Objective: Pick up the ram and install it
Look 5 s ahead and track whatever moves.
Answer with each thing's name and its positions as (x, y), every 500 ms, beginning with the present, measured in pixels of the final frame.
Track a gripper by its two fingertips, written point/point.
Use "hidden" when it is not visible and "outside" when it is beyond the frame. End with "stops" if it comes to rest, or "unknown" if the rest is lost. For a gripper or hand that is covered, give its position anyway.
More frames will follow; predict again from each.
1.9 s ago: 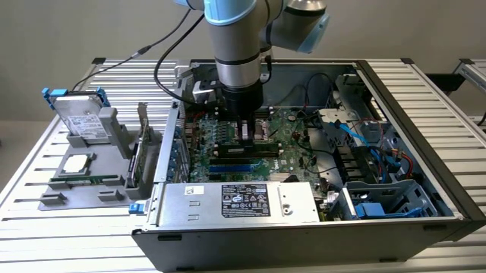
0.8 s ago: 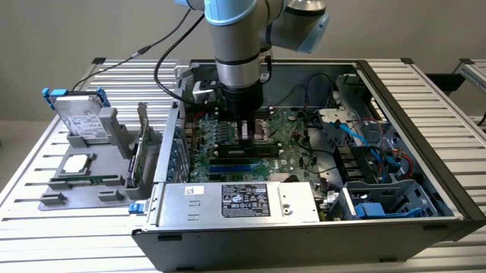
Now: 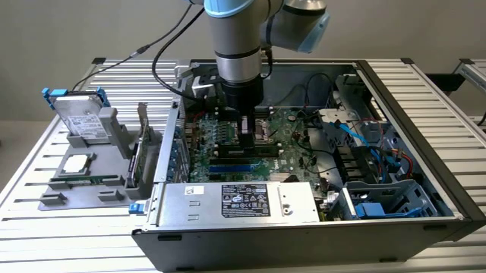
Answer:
gripper: (250, 140)/(250, 152) (250, 138)/(250, 150) (249, 135)/(248, 148) (249, 136)/(248, 148) (249, 136)/(248, 147) (249, 139)/(249, 144) (249, 142)/(249, 142) (249, 142)/(249, 142) (249, 142)/(249, 142) (250, 142)/(250, 142) (253, 142)/(253, 142)

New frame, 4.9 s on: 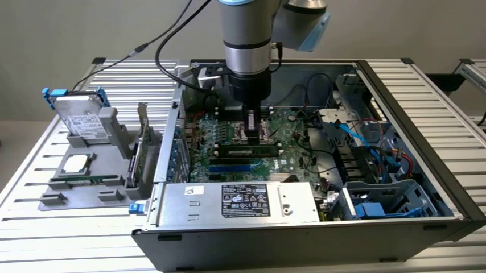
gripper: (253, 142)/(253, 142) (252, 142)/(252, 142) (254, 142)/(254, 142) (260, 142)/(260, 142) (266, 142)/(266, 142) (267, 142)/(267, 142) (267, 142)/(267, 142) stops

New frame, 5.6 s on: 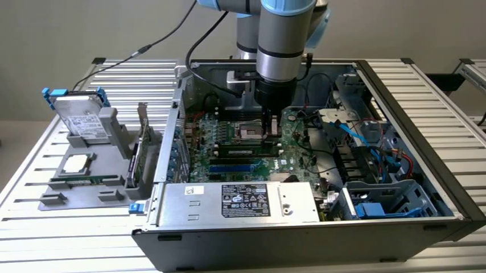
gripper: (266, 146)/(266, 146) (266, 147)/(266, 147) (266, 147)/(266, 147) (266, 147)/(266, 147) (266, 147)/(266, 147) (266, 146)/(266, 146) (265, 145)/(265, 145) (260, 145)/(260, 145) (256, 145)/(256, 145) (251, 145)/(251, 145) (246, 145)/(246, 145)

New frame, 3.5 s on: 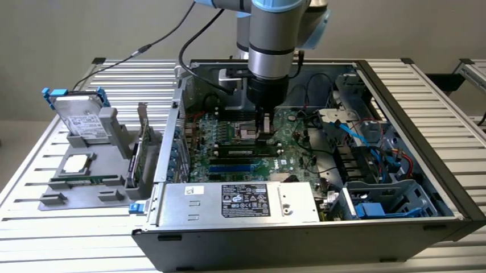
gripper: (260, 145)/(260, 145) (256, 145)/(256, 145) (251, 145)/(251, 145) (246, 145)/(246, 145) (241, 144)/(241, 145) (240, 146)/(240, 146) (240, 147)/(240, 147) (240, 145)/(240, 145) (243, 144)/(243, 144) (248, 142)/(248, 142) (251, 141)/(251, 141)

